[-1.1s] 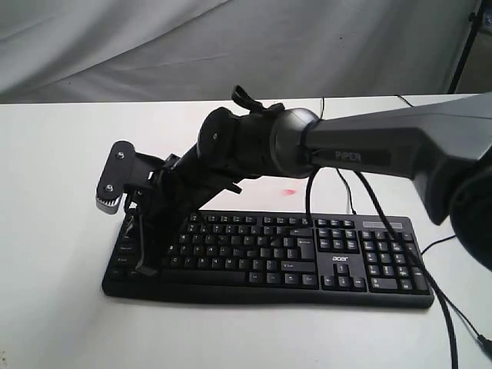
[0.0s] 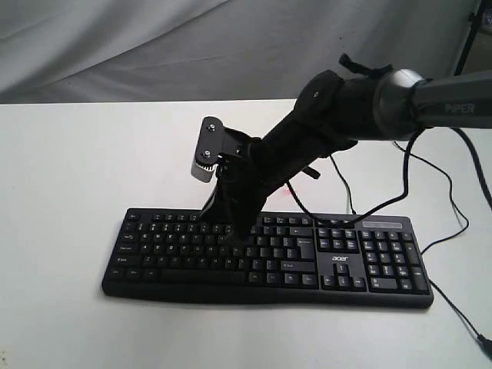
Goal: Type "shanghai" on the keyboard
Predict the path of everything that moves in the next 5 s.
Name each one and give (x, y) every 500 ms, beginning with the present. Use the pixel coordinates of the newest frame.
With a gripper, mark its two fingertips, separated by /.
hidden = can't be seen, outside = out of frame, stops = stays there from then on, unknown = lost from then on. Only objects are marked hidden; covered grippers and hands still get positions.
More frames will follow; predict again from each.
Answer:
robot's right gripper: (204, 223)/(204, 223) (219, 223)/(219, 223) (226, 230)/(226, 230) (228, 237)/(228, 237) (229, 242)/(229, 242) (230, 245)/(230, 245) (215, 189)/(215, 189) (211, 37)/(211, 37) outside stops

